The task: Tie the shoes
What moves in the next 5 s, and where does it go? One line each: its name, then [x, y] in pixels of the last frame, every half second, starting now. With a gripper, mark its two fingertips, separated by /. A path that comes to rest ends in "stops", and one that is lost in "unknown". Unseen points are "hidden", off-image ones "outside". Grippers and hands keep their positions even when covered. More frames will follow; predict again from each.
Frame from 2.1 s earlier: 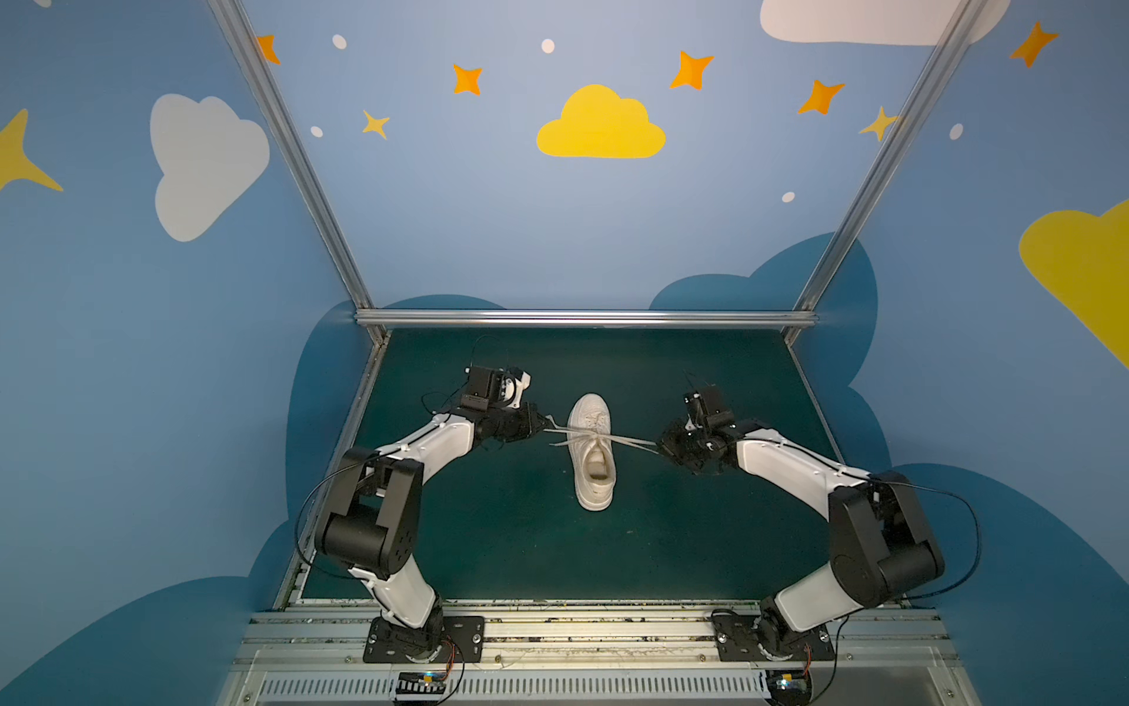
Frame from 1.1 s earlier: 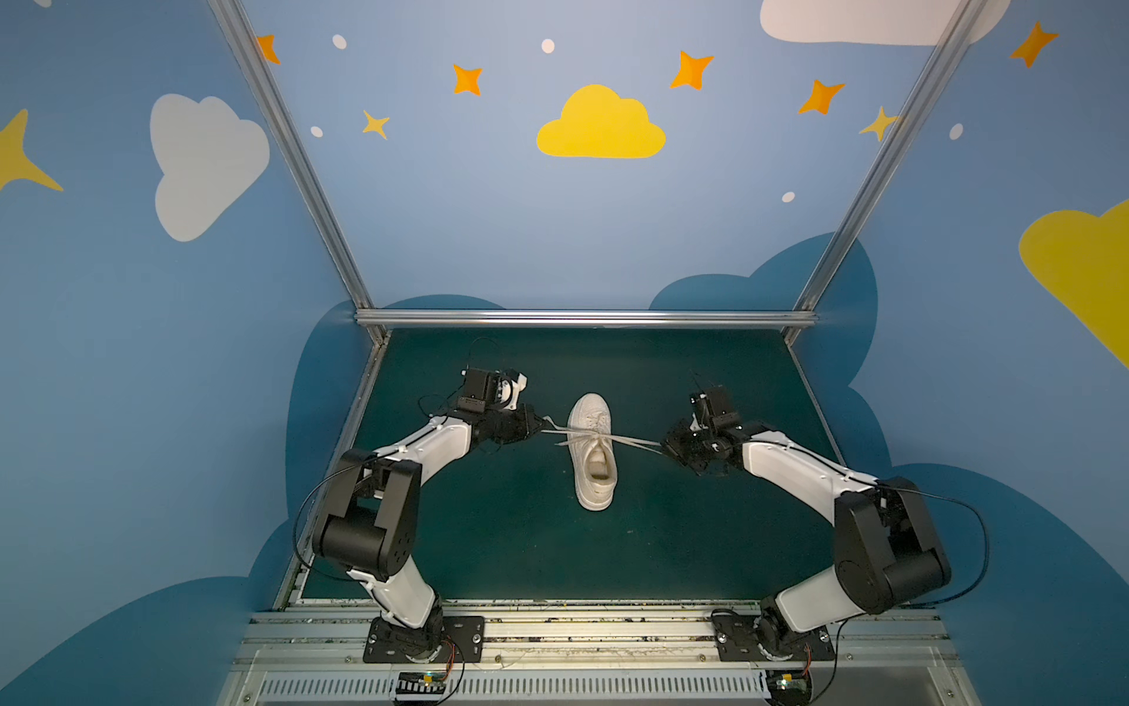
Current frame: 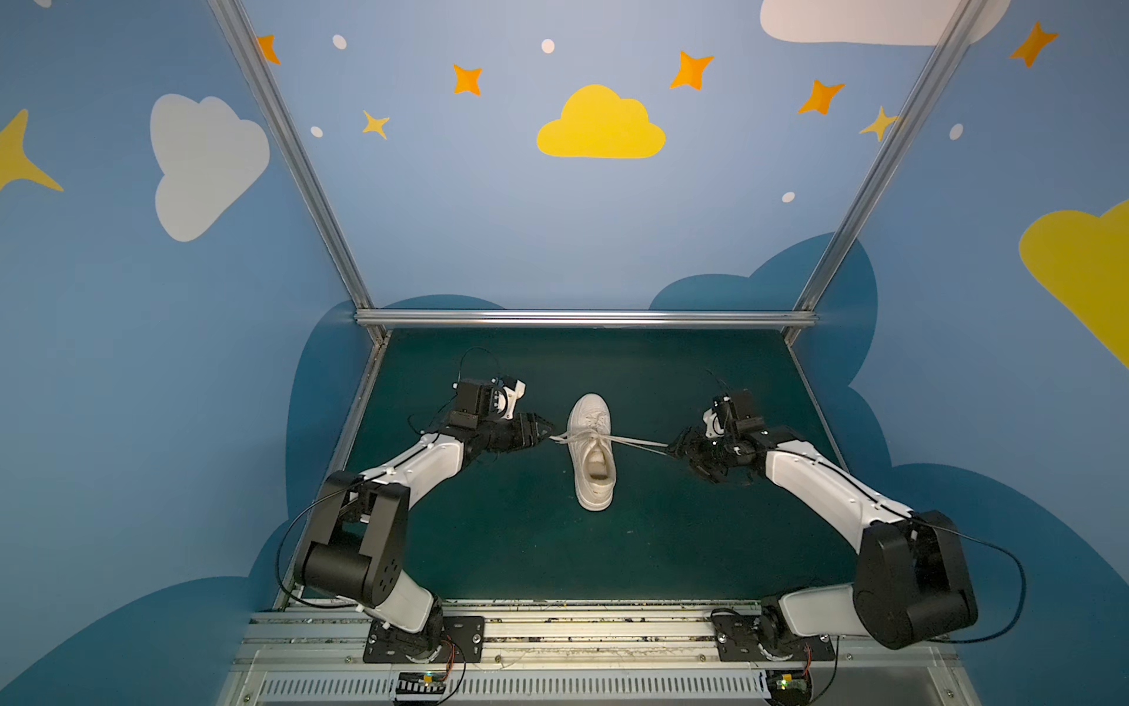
left gripper: [558, 427]/[552, 436] [546, 433]/[539, 446] [542, 439]/[534, 450] [550, 431]/[541, 443] [557, 431]/[549, 443] [564, 432]/[556, 443] stops
right gripper: [669, 445]/[669, 454] [672, 448]/[672, 457] [667, 445]/[669, 452] [639, 420]/[642, 427] [617, 413]/[621, 420] [595, 410]/[598, 418] [579, 415]/[584, 420] [573, 427]/[580, 430] stops

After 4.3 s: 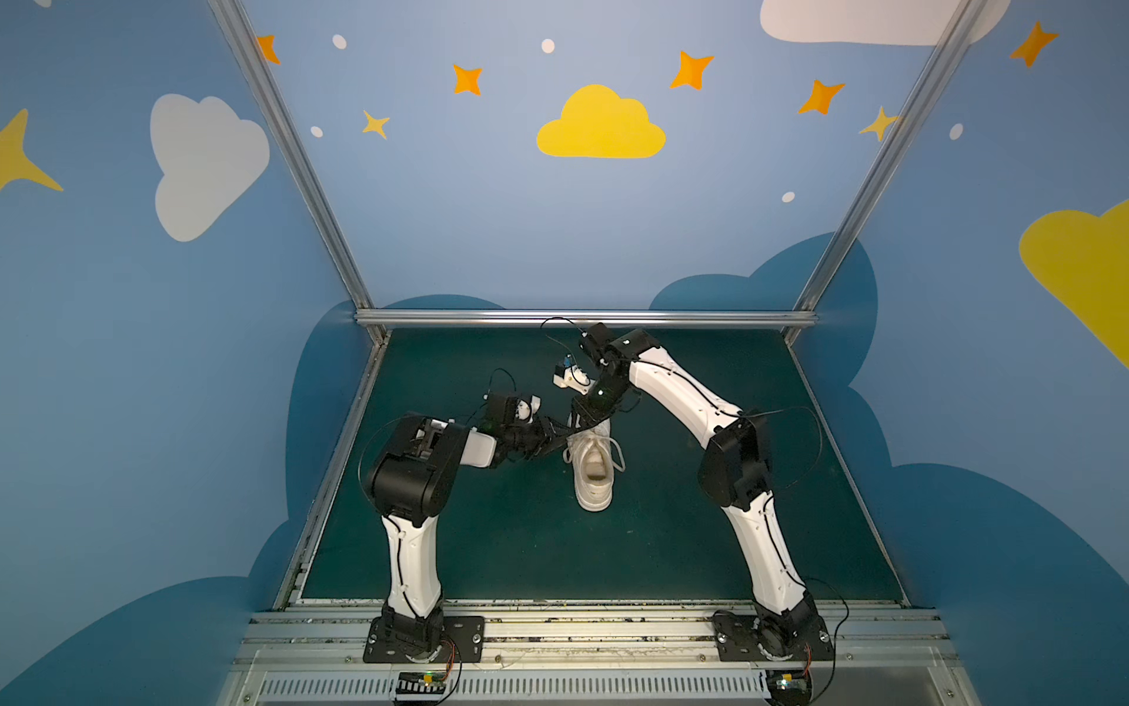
left gripper: [568, 429]/[563, 443] [567, 430]/[563, 441] [566, 431]/[563, 439] [565, 432]/[563, 437] [568, 432]/[566, 436] [586, 412]/[585, 415] [605, 391]/[603, 395] [637, 396]/[635, 400] [641, 395]/[641, 401] [640, 390]/[642, 399] [561, 371]/[561, 378]
right gripper: [571, 429]/[580, 431] [570, 431]/[578, 434] [569, 433]/[575, 438] [567, 434]/[573, 441] [564, 431]/[573, 439] [587, 423]/[594, 431] [610, 416]/[615, 423] [631, 422]/[634, 427] [641, 427]/[644, 432] [649, 431]/[653, 436] [660, 431]/[661, 438]

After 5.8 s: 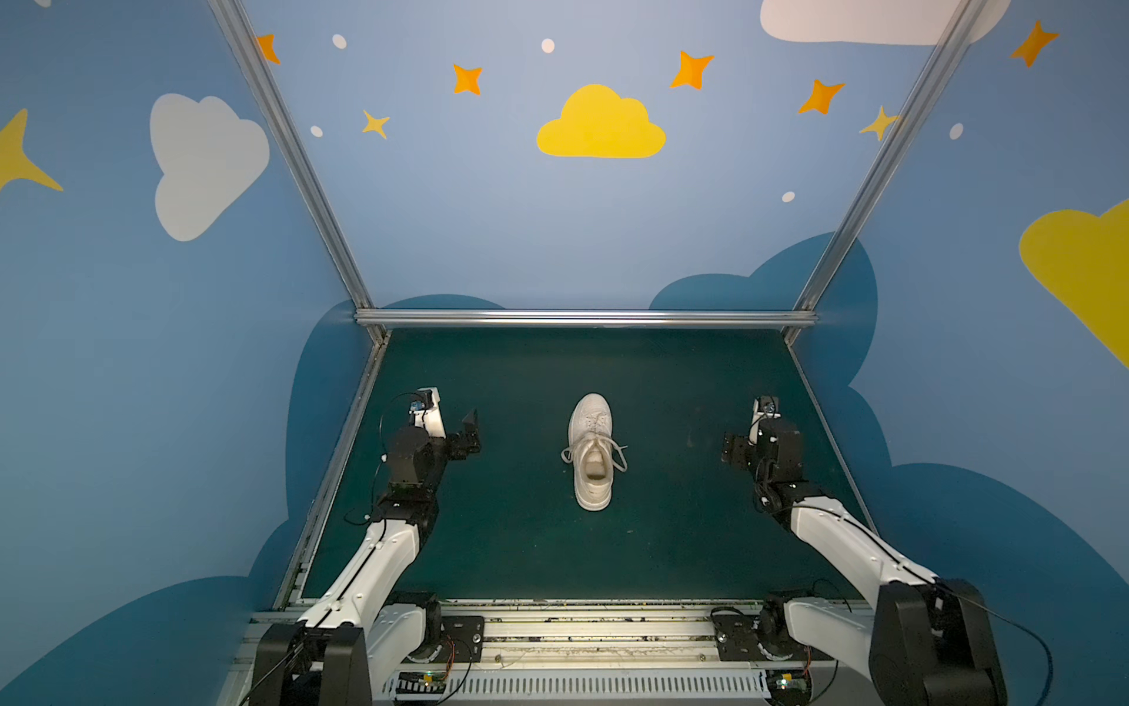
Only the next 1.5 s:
left gripper: [476, 411]/[476, 434] [476, 438]/[476, 456] stops

